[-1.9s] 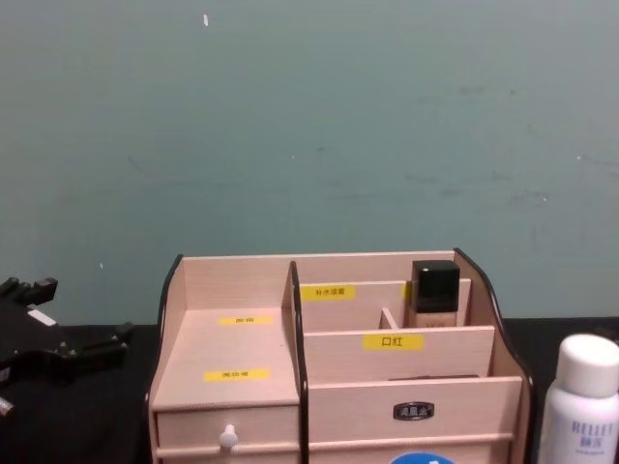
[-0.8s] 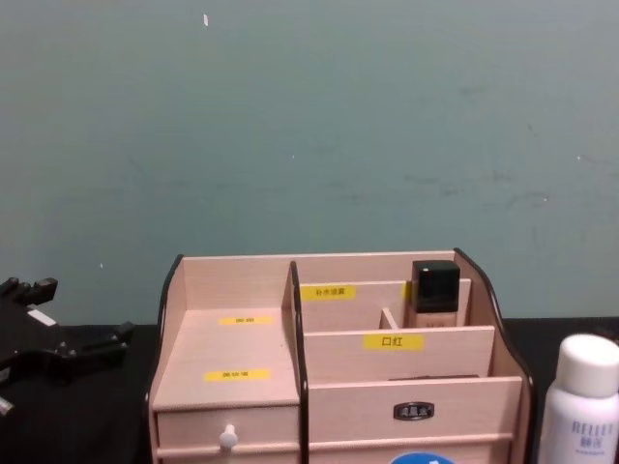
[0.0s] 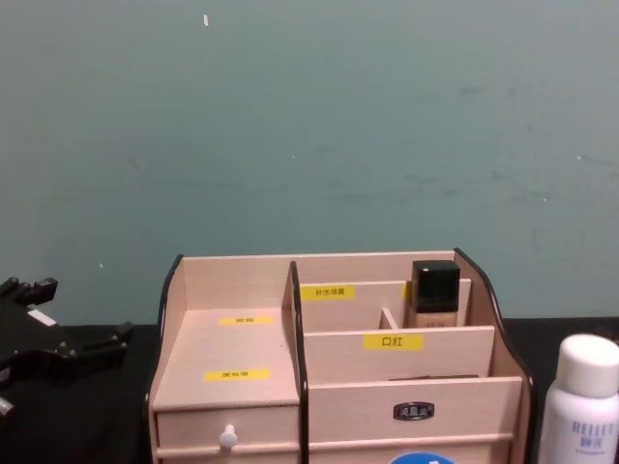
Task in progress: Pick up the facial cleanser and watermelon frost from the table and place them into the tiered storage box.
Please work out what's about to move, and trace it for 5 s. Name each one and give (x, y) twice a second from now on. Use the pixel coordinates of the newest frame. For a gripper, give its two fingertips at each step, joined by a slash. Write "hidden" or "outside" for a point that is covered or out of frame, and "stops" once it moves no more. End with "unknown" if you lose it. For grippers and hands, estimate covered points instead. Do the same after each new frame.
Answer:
robot's right gripper: (605, 337)/outside (605, 337)/outside outside outside outside (617, 411)/outside (595, 439)/outside (559, 436)/outside (535, 422)/(597, 381) (523, 422)/(586, 385) (527, 419)/(583, 385)

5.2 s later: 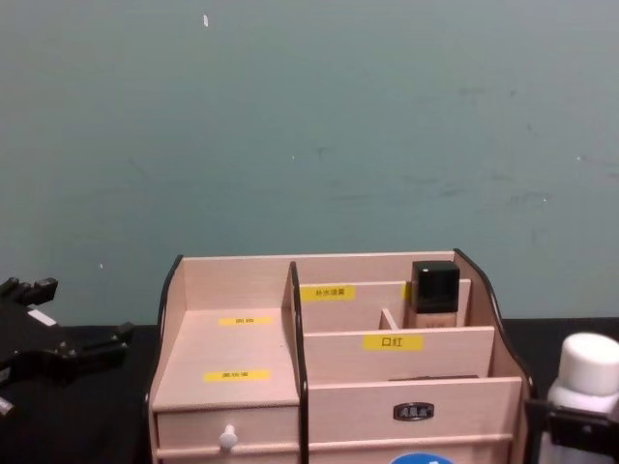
white spray bottle: (580, 434) (581, 434) (584, 415) (565, 345) (520, 271) (447, 222) (399, 208) (377, 218) (355, 228) (351, 245) (350, 264)
robot's right gripper: (534, 414)/(576, 389) (536, 413)/(574, 390) (538, 393)/(576, 370) (531, 319)/(567, 294) (476, 241)/(512, 219) (402, 184)/(439, 166) (350, 187)/(387, 170) (327, 194)/(363, 177) (316, 205)/(352, 188) (312, 216)/(347, 199) (316, 242)/(351, 224)

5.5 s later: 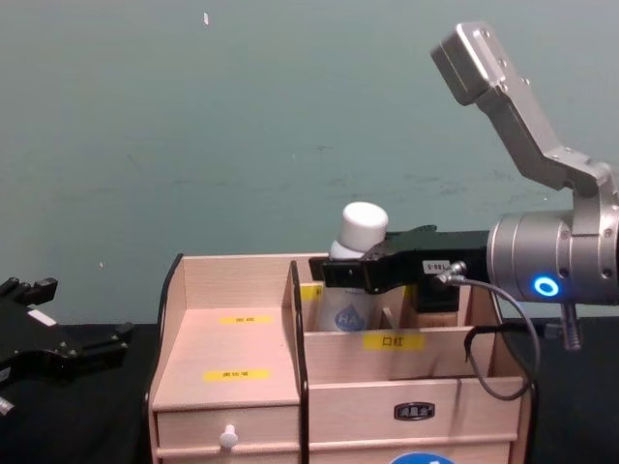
white spray bottle: (350, 282) (351, 292) (352, 297) (349, 296) (346, 295) stops
robot's right gripper: (318, 268)/(352, 250) (319, 281)/(352, 262) (320, 286)/(353, 266) (313, 287)/(365, 257) (328, 265)/(383, 230) (378, 312)/(434, 271) (436, 417)/(496, 362) outside/(508, 451) outside/(485, 462) outside/(462, 459) outside/(467, 458)

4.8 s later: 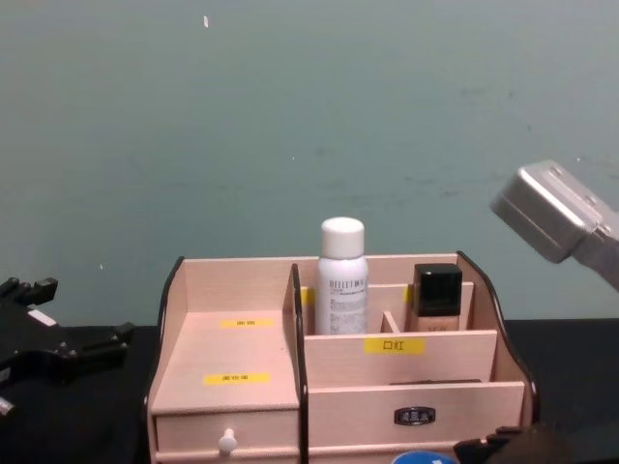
cream jar with blue lid: (424, 461) (421, 461) (420, 461) (420, 461) (420, 461) (420, 461) (415, 462) (409, 460) (385, 455) (316, 424) (272, 378)
robot's right gripper: outside/(464, 460) outside/(463, 454) outside/(464, 448) outside/(461, 453) outside/(453, 458) outside/(451, 461) outside outside outside/(419, 443) (296, 429)/(344, 382) (242, 366)/(291, 324)

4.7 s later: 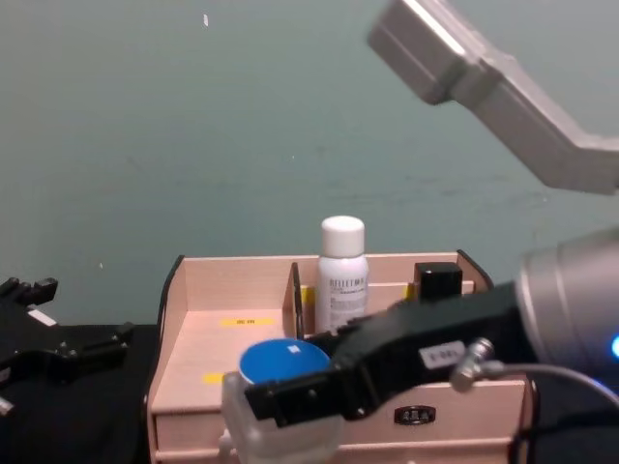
cream jar with blue lid: (283, 406) (265, 359) (263, 338) (252, 331) (246, 328) (245, 331) stops
robot's right gripper: (264, 400)/(313, 354) (245, 350)/(292, 312) (245, 325)/(291, 292) (231, 320)/(278, 289) (224, 317)/(270, 288) (223, 323)/(269, 293) (220, 327)/(275, 292) (219, 296)/(285, 254) (290, 201)/(365, 162) (474, 168)/(557, 136) (582, 200)/outside

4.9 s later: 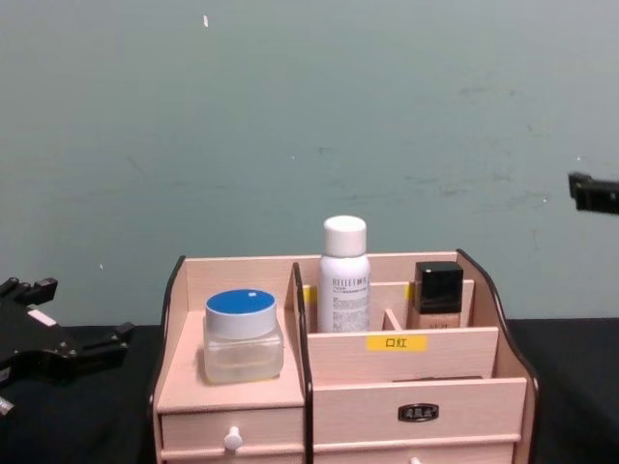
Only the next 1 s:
robot's right gripper: (577, 184)/outside (576, 253)/outside (576, 250)/outside

